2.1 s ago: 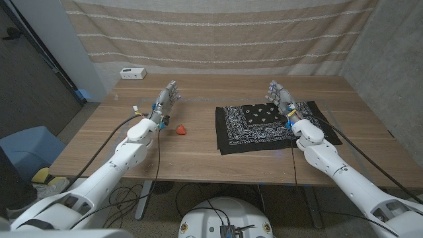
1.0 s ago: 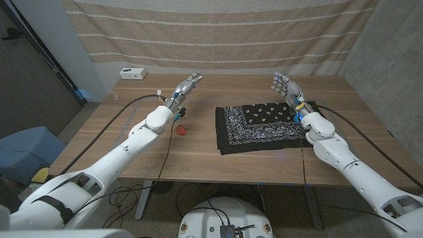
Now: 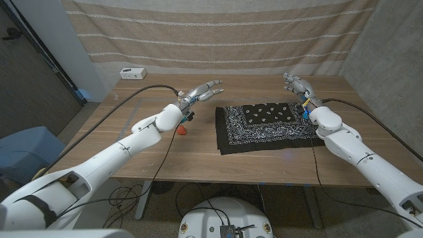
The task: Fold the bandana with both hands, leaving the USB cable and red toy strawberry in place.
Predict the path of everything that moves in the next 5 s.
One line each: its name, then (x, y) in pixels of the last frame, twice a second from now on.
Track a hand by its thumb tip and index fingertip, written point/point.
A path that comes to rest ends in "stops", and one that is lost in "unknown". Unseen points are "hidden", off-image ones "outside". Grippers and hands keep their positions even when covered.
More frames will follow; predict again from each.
left robot hand: (223, 91)/(221, 82) (229, 99)/(229, 91) (230, 105)/(230, 98) (230, 112)/(230, 105) (230, 118)/(231, 112) (230, 120)/(231, 115) (231, 122)/(231, 118) (231, 123)/(232, 119) stops
right robot hand: (287, 81)/(286, 74) (291, 83)/(289, 77) (295, 87)/(294, 82) (298, 90)/(299, 87) (301, 93)/(305, 92) (302, 99)/(306, 98) (304, 106)/(308, 104) (302, 106)/(306, 104) (300, 106)/(303, 103) (297, 106)/(301, 102) (295, 98)/(298, 94)

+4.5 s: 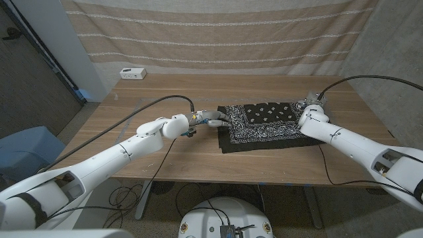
black paisley bandana: (274, 126) (274, 124) (274, 121) (271, 120) (266, 120) (263, 120) (260, 120) (255, 122) (251, 122) (248, 122) (246, 123)
right robot hand: (297, 106)/(301, 102) (295, 98)/(298, 94) (293, 91)/(296, 87) (289, 85)/(292, 81) (284, 81)/(286, 77) (277, 77)/(278, 73) (267, 75)/(267, 72) (256, 75)/(254, 72) (246, 76)/(244, 73) (238, 81)/(235, 80) (238, 86)/(234, 81)

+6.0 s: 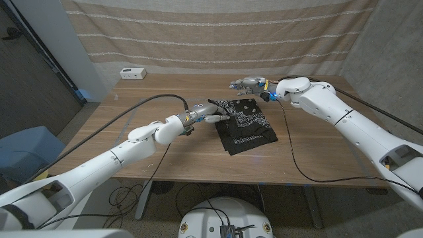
left robot hand: (229, 118)/(227, 110) (228, 106)/(223, 101) (221, 99)/(219, 93) (205, 93)/(206, 88) (194, 92)/(195, 86) (186, 91)/(187, 85) (183, 92)/(184, 85) stops
right robot hand: (238, 94)/(231, 83) (240, 93)/(232, 82) (245, 91)/(238, 81) (252, 89)/(246, 82) (254, 92)/(249, 85) (254, 97)/(252, 89) (253, 109)/(254, 100) (252, 121)/(253, 110) (244, 127)/(248, 115) (234, 129)/(242, 116) (227, 132)/(237, 118)

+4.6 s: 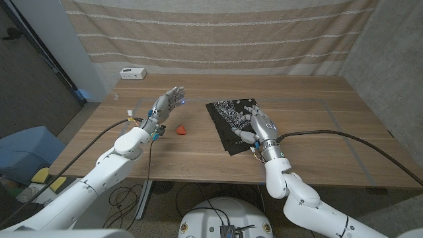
right robot hand: (232, 129)/(241, 116) (226, 132)/(236, 118) (221, 133)/(234, 120) (217, 134)/(230, 122) (220, 136)/(230, 125) (227, 136)/(234, 126) (234, 134)/(237, 127) (233, 131)/(237, 125) (233, 127)/(237, 122) (233, 127)/(237, 122) (233, 134)/(237, 126)

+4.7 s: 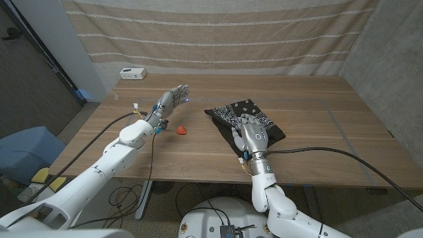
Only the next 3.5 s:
right robot hand: (233, 128)/(237, 122) (234, 138)/(237, 129) (230, 144)/(238, 133) (221, 143)/(236, 132) (221, 136)/(231, 124) (225, 122)/(229, 113) (233, 111)/(235, 104) (245, 103)/(243, 96)

